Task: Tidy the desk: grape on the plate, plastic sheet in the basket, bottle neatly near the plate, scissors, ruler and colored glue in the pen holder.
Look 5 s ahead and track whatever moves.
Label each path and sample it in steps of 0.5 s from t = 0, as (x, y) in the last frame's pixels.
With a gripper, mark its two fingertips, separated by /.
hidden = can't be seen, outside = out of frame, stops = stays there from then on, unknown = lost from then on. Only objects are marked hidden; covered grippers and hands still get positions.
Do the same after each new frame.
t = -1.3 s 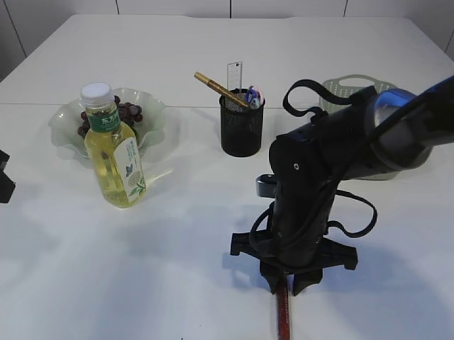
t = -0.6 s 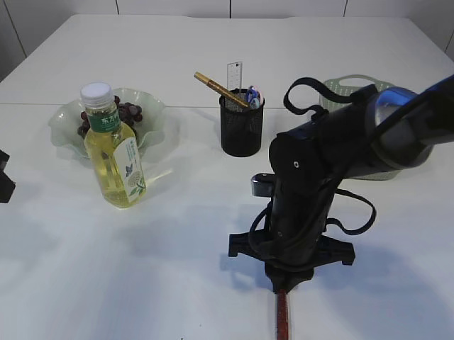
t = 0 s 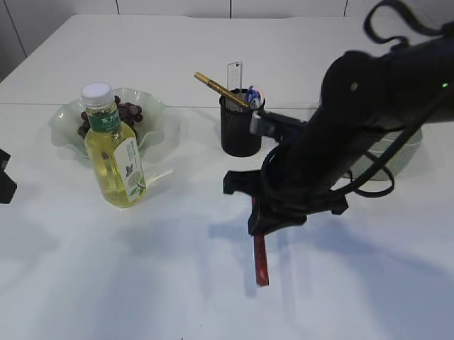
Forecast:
red glitter glue pen: (258, 240) (253, 131) (248, 59) (243, 41) (240, 64) (239, 70) (238, 75) (240, 115) stops
gold glitter glue pen: (223, 91) (223, 91) (223, 91) (223, 91) (223, 91) (227, 101) (232, 112) stops
robot's left gripper: outside/(7, 193) outside/(4, 202) outside/(1, 210) outside outside/(0, 211) outside/(3, 205) outside/(3, 204) outside/(3, 204) outside/(3, 204) outside outside
robot's right gripper: (253, 230)/(258, 231) (248, 119)/(252, 121) (242, 53)/(246, 53) (239, 32)/(243, 31) (234, 59)/(237, 57) (234, 72)/(237, 70) (232, 71)/(235, 70) (227, 74)/(240, 68) (254, 43)/(271, 42) (346, 62)/(371, 59) (401, 94)/(430, 88)

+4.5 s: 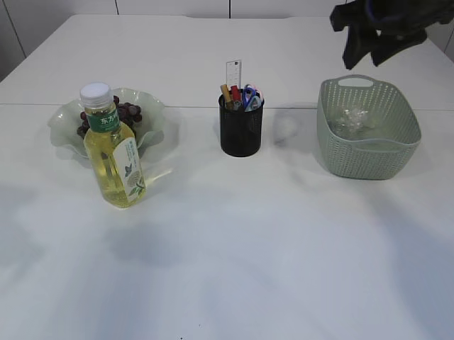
robot's right gripper: (350, 63)/(375, 60) (404, 97)/(433, 91) outside outside stops

